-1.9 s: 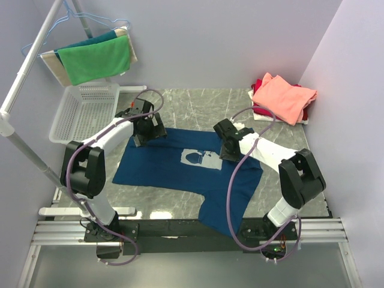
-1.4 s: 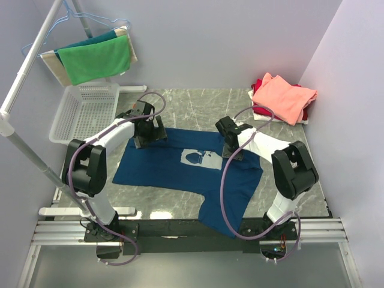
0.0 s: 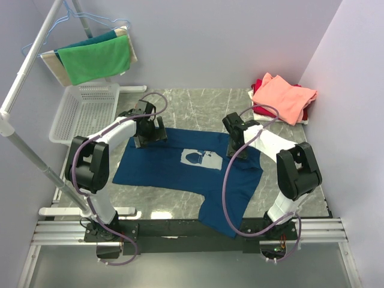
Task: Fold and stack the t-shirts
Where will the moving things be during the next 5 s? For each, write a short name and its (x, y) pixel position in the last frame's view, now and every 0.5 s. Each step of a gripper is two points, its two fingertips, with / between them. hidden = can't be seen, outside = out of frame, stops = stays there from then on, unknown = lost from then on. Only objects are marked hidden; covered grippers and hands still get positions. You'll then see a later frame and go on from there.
robot's left gripper: (148, 147)/(166, 141) (148, 148)/(166, 142) (149, 145)/(167, 139) (149, 145)/(167, 140) (149, 145)/(167, 140) (149, 146)/(167, 140) (149, 146)/(167, 140) (149, 146)/(167, 140) (149, 150)/(167, 144) (151, 150)/(168, 144) (158, 150)/(176, 146)
robot's right gripper: (231, 159)/(239, 160) (228, 161)/(235, 162) (232, 157)/(232, 157) (235, 138)/(235, 138) (237, 133)/(243, 134) (233, 152)/(239, 153) (233, 152)/(238, 152) (241, 152)/(241, 152) (235, 151)/(235, 151) (223, 178)/(231, 178) (233, 177)/(239, 178)

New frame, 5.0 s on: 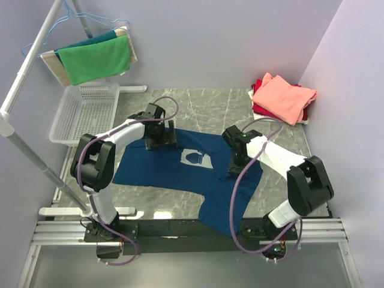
robot's left gripper: (159, 150)/(177, 145) (164, 147)/(182, 144) (157, 149)/(175, 147) (153, 153)/(171, 150) (153, 153)/(171, 149) (153, 152)/(171, 149) (147, 152)/(166, 147) (143, 152)/(161, 147) (146, 151)/(164, 146) (183, 151)/(199, 145) (211, 163)/(226, 156)
robot's right gripper: (234, 176)/(239, 178) (248, 153)/(252, 156) (255, 149)/(260, 151) (252, 145)/(256, 146) (254, 140)/(258, 142) (252, 142)/(255, 144) (255, 142)/(255, 142) (256, 127)/(256, 127) (253, 129)/(261, 133) (247, 148)/(252, 151) (247, 154)/(252, 157)

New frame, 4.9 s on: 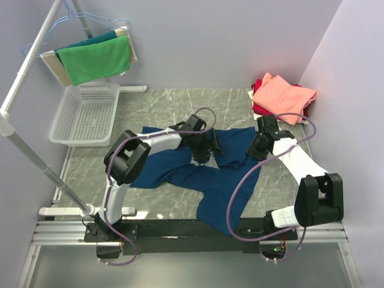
dark blue printed t-shirt: (200, 170) (202, 170) (202, 171) (200, 172) (198, 166) (196, 161) stops
robot's left gripper: (208, 160)/(223, 154) (200, 163)/(217, 156) (172, 146)/(188, 137) (155, 150)/(171, 142) (142, 146)/(157, 137) (141, 142)/(157, 134) (159, 133)/(176, 125) (201, 151)/(215, 143) (214, 151)/(224, 145) (217, 158)/(225, 154) (219, 157)/(226, 153)
robot's right gripper: (247, 155)/(252, 158) (247, 154)/(252, 157) (245, 160)/(249, 163) (243, 160)/(248, 162) (244, 155)/(248, 157) (244, 148)/(249, 149) (246, 139)/(252, 141) (248, 149)/(254, 151) (249, 152)/(254, 154) stops

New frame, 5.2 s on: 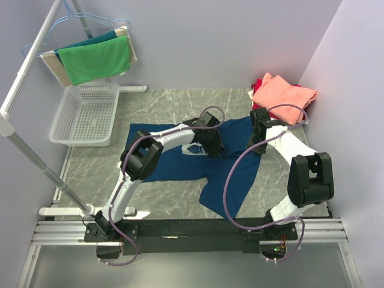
robot's left gripper: (219, 157)/(226, 153) (219, 156)/(224, 154) (220, 155)/(224, 153) (222, 152)/(222, 152) (219, 137)/(219, 137) (216, 138)/(216, 138) (212, 140)/(212, 140) (211, 139)/(211, 139) (212, 141)/(212, 141) (207, 158)/(207, 158) (196, 159)/(207, 157)
robot's right gripper: (250, 152)/(255, 154) (250, 153)/(255, 155) (250, 154)/(254, 156) (250, 155)/(254, 157) (247, 154)/(252, 156) (237, 151)/(241, 153) (232, 154)/(233, 154) (237, 150)/(237, 150) (241, 151)/(241, 151) (244, 162)/(244, 162) (249, 165)/(251, 165)

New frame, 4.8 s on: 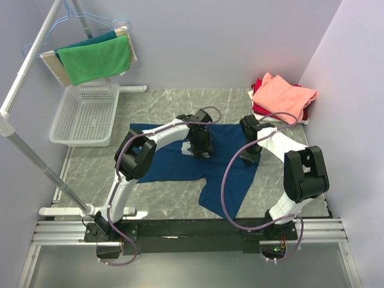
dark blue printed t-shirt: (197, 163) (195, 163) (195, 163) (195, 161) (192, 156) stops
robot's left gripper: (203, 160)/(212, 157) (179, 151)/(192, 148) (160, 141)/(172, 136) (148, 140)/(160, 136) (146, 129)/(158, 124) (139, 121)/(153, 115) (126, 152)/(138, 145) (117, 170)/(126, 162) (112, 170)/(119, 162) (115, 168)/(118, 166) (117, 166)/(117, 166)
robot's right gripper: (247, 164)/(248, 164) (250, 156)/(252, 157) (239, 143)/(241, 144) (239, 141)/(241, 141) (241, 128)/(243, 128) (245, 118)/(250, 120) (244, 141)/(250, 144) (240, 152)/(246, 155) (240, 154)/(246, 156) (239, 157)/(245, 159) (236, 177)/(243, 178)

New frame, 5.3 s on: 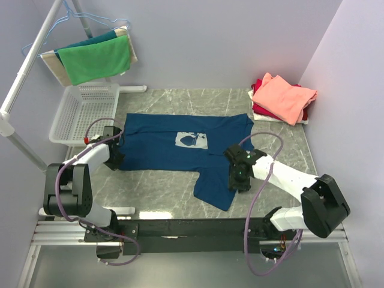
dark blue printed t-shirt: (191, 153) (191, 153) (192, 154) (195, 161) (195, 160) (192, 152) (191, 149) (189, 145) stops
robot's left gripper: (118, 166)/(118, 166) (118, 166)/(118, 166) (118, 165)/(118, 165) (115, 165)/(115, 165) (116, 169)/(116, 169) (117, 158)/(117, 158) (121, 145)/(121, 145) (126, 137)/(126, 137) (124, 131)/(132, 125) (123, 125)/(135, 117) (135, 129)/(149, 122)
robot's right gripper: (231, 191)/(239, 192) (222, 203)/(231, 204) (224, 205)/(224, 205) (240, 213)/(240, 213) (240, 206)/(240, 206) (245, 176)/(245, 176) (249, 155)/(249, 155) (245, 144)/(245, 144) (245, 138)/(248, 140) (244, 132)/(250, 135) (228, 145)/(234, 148)

